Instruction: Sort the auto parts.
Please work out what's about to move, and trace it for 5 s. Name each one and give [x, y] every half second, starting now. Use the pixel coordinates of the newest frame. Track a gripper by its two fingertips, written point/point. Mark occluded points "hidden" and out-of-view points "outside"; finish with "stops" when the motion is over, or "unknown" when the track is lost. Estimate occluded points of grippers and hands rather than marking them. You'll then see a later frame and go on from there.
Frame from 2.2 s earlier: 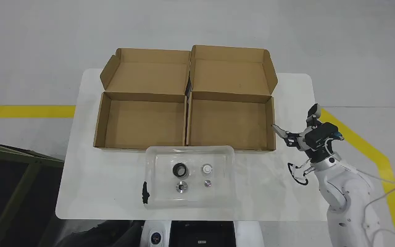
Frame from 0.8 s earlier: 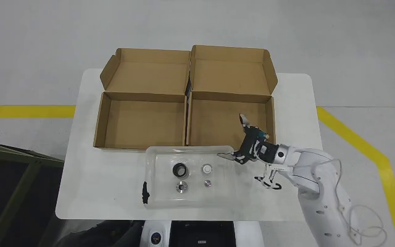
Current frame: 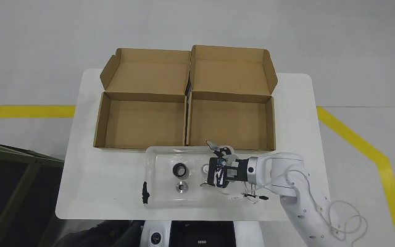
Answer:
white plastic bottle: [207, 169] [207, 169] [207, 169] [206, 169] [205, 166] [205, 155] [205, 143] [217, 125] [220, 112] [215, 105] [209, 105]
robot's right gripper: [202, 188]/[206, 144] [201, 195]/[202, 151] [202, 191]/[205, 152] [202, 181]/[205, 152] [200, 175]/[200, 162] [189, 176]/[188, 162] [193, 155]/[195, 139] [210, 132]/[215, 117] [212, 117]/[218, 103] [207, 110]/[212, 98] [203, 108]/[208, 98]

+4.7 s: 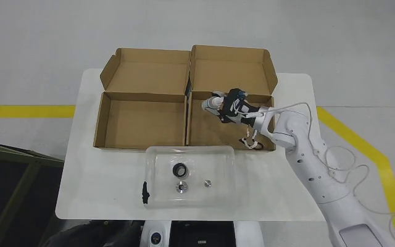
white plastic bottle: [212, 103] [207, 107] [205, 109] stops
robot's right gripper: [206, 108]/[211, 96] [202, 111]/[206, 101] [198, 116]/[205, 101] [196, 125]/[208, 88] [196, 152]/[203, 108] [203, 177]/[206, 132] [202, 205]/[199, 159] [204, 199]/[202, 157] [206, 194]/[205, 156] [205, 193]/[203, 169] [204, 185]/[204, 181]

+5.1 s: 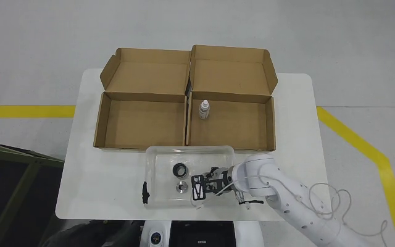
small silver-capped vial: hidden [197, 175] [193, 159] [198, 145] [204, 132] [208, 123] [212, 118] hidden hidden hidden hidden
robot's right gripper: [203, 185]/[203, 181] [194, 180]/[193, 175] [189, 161]/[189, 156] [193, 145]/[194, 139] [201, 135]/[202, 129] [205, 126]/[206, 121] [210, 121]/[211, 116] [213, 121]/[214, 116] [215, 118]/[216, 115] [214, 123]/[216, 110] [213, 122]/[218, 101]

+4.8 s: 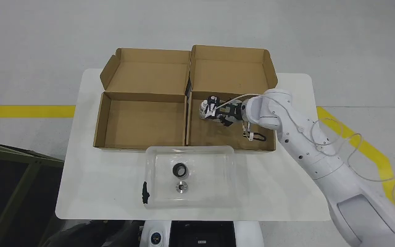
black cylindrical sleeve: [180, 170] [180, 170] [180, 170] [180, 170] [180, 170] [180, 170] [180, 170] [180, 170] [175, 169] [170, 166] [166, 161]
robot's right gripper: [213, 122]/[217, 104] [209, 135]/[217, 103] [200, 164]/[204, 127] [184, 186]/[183, 147] [177, 188]/[175, 152] [179, 181]/[179, 150] [179, 181]/[179, 153] [178, 181]/[177, 154] [174, 177]/[173, 160] [167, 179]/[165, 161] [162, 173]/[161, 153]

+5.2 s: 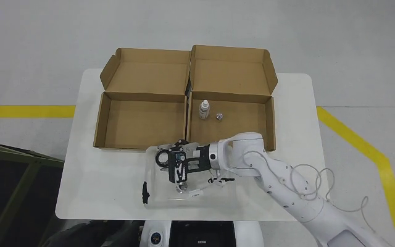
black cylindrical sleeve: [164, 159] [162, 143] [160, 127] [160, 115] [163, 110] [168, 111] stops
robot's right gripper: [161, 168]/[160, 148] [158, 153]/[158, 132] [154, 138]/[156, 118] [155, 122]/[157, 104] [159, 118]/[162, 101] [163, 119]/[166, 104] [162, 125]/[166, 97] [150, 136]/[151, 101] [152, 158]/[151, 119] [160, 180]/[156, 140] [170, 195]/[165, 157]

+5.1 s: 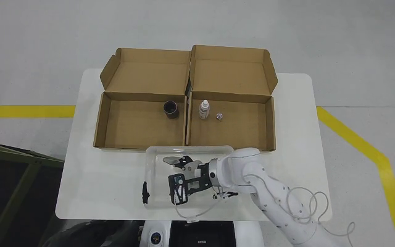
silver metal flange: hidden hidden hidden hidden hidden hidden [172, 167] [175, 159] [173, 152] [170, 145] [168, 138]
robot's right gripper: [172, 196]/[166, 158] [177, 194]/[174, 160] [180, 197]/[176, 165] [180, 199]/[176, 169] [176, 190]/[174, 179] [170, 185]/[169, 174] [167, 176]/[166, 164] [169, 166]/[169, 153] [171, 162]/[171, 148] [174, 150]/[175, 136] [165, 145]/[165, 133]

